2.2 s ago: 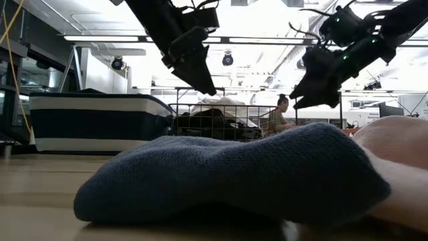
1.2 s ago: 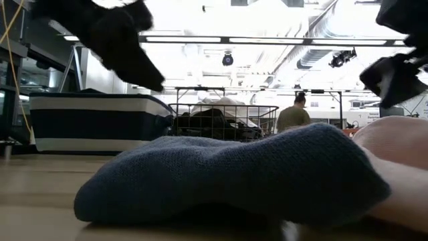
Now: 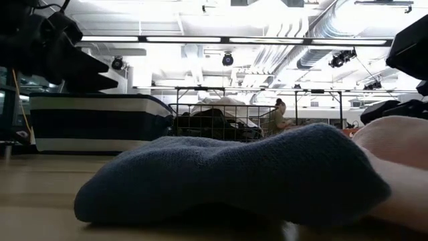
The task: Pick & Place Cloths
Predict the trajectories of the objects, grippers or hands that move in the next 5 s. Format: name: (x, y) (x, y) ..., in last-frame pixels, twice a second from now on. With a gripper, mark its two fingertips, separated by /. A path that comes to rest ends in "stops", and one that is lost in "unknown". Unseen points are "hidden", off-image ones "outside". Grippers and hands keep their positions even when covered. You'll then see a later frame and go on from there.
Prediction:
teal sock: hidden hidden hidden (343, 97) (326, 91) (314, 90) (319, 104) (325, 118) (329, 130) hidden hidden
robot's left gripper: (118, 81)/(108, 66) (113, 81)/(102, 66) (112, 81)/(100, 69) (111, 70)/(98, 59) (108, 60)/(92, 47) stops
robot's right gripper: outside/(406, 177) outside outside (351, 83)/(351, 84) (313, 69)/(313, 69) (330, 69)/(330, 69) (339, 95)/(339, 95) (334, 113)/(334, 112) (324, 122)/(332, 121) (316, 113)/(333, 112) (292, 90)/(302, 99)

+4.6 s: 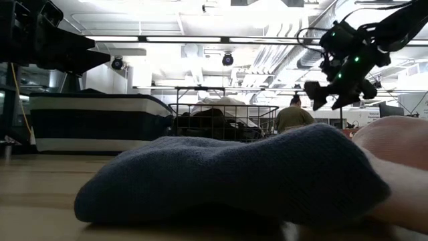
dark blue sock: (233, 177) (233, 177) (233, 177) (233, 177) (233, 177) (215, 176) (186, 176) (194, 172) (260, 145) (295, 150) (297, 166)
pink sock: (400, 170) (400, 170) (400, 170) (400, 170) (400, 170) (389, 171) (370, 173) (358, 161) (337, 103) (332, 73) (347, 111)
white ribbed sock: hidden hidden hidden hidden hidden hidden hidden hidden hidden (300, 90) (295, 124)
robot's right gripper: (315, 109)/(332, 108) (290, 85)/(297, 97) (310, 65)/(303, 84) (346, 83)/(320, 98) (381, 107)/(331, 121) (397, 171)/(336, 167) (344, 170)/(319, 167) (328, 143)/(327, 143) (295, 20)/(295, 20) outside (312, 65)/(312, 65)

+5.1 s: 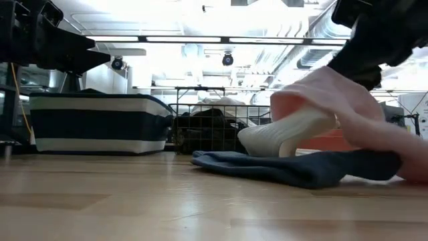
pink sock: (350, 120) (352, 122) (358, 132) (364, 142) (364, 142) (360, 136) (350, 109) (316, 74) (300, 73) (310, 80) (312, 80)
white ribbed sock: (294, 131) (296, 133) (300, 136) (305, 140) (305, 140) (303, 140) (301, 138) (306, 139) (310, 140) stops
robot's right gripper: (319, 75)/(319, 75) (327, 78)/(324, 82) (404, 75)/(376, 102) outside/(402, 117) outside/(396, 167) (404, 193)/(385, 188) (400, 135)/(400, 135) (333, 27)/(333, 27) (321, 22)/(321, 22) (326, 26)/(326, 26) (327, 27)/(327, 27)

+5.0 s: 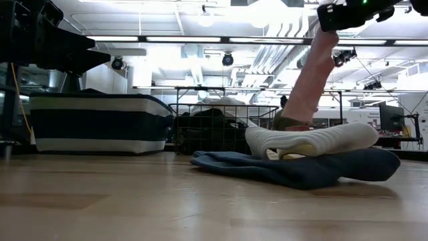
pink sock: (312, 80) (331, 94) (324, 110) (323, 117) (322, 125) (321, 132) (323, 135) stops
robot's right gripper: (327, 27)/(327, 27) (332, 39)/(332, 39) (328, 62)/(328, 62) (328, 101)/(328, 101) (334, 113)/(334, 113) (332, 129)/(332, 129) (329, 138)/(333, 137) (317, 136)/(333, 136) (314, 112)/(331, 115) (295, 105)/(309, 110) (305, 101)/(305, 111)

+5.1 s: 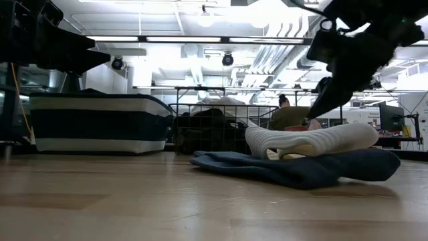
white ribbed sock: (310, 140) (309, 141) (309, 142) (307, 141) (273, 117) (283, 80) (299, 81) (316, 99) (322, 114) (324, 120) (326, 127)
robot's right gripper: (315, 107)/(310, 116) (314, 128)/(296, 131) (311, 164)/(293, 161) (302, 166)/(302, 166) (286, 109)/(286, 109) (302, 76)/(302, 76) (317, 71)/(317, 71) (336, 88)/(337, 88) (339, 115)/(340, 115) (343, 135)/(343, 135) (334, 133)/(335, 133)

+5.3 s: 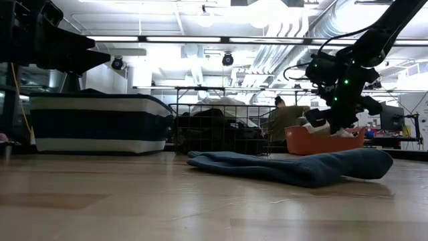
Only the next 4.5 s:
robot's right gripper: (334, 131)/(334, 131) (336, 134)/(338, 133) (321, 120)/(335, 120) (327, 123)/(334, 124) (340, 130)/(340, 130) (340, 137)/(340, 137) (326, 121)/(326, 121) (319, 113)/(319, 113) (317, 127)/(317, 127) (311, 131)/(311, 131)

